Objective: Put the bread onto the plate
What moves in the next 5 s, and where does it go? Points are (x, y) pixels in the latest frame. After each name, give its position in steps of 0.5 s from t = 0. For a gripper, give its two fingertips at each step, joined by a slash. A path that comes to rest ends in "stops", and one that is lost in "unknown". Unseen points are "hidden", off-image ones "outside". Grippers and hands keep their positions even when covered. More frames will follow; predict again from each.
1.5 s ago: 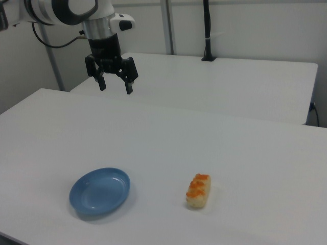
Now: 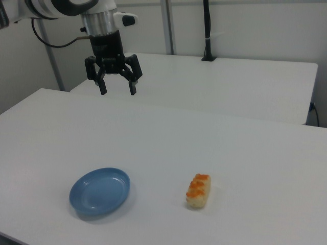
golden bread roll: (198, 190) (198, 190) (198, 190) (198, 190) (198, 190) (197, 189) (174, 172) (149, 155) (104, 151) (98, 164) (96, 178)
gripper: (133, 94)/(106, 94) (153, 102)/(124, 103) (191, 129)/(162, 126) (203, 158)/(175, 155) (209, 181)/(182, 177) (210, 194)/(185, 191) (196, 190)/(192, 189) (145, 154)/(142, 154) (101, 151)/(99, 151) (92, 175)/(90, 175) (97, 185)/(93, 184)

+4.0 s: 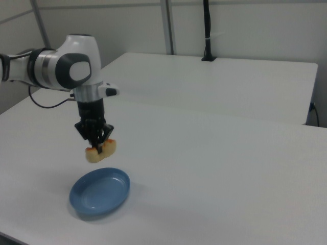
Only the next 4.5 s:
golden bread roll: (101, 151) (98, 165) (96, 179) (92, 188) (91, 190) (99, 190) stops
gripper: (99, 152)/(97, 152) (93, 176)/(90, 176) (97, 185)/(92, 185) (107, 185)/(86, 182) (111, 183)/(88, 180) (119, 179)/(97, 176) (133, 181)/(111, 177) (141, 127)/(120, 121) (138, 89)/(116, 82) (136, 82)/(112, 77)

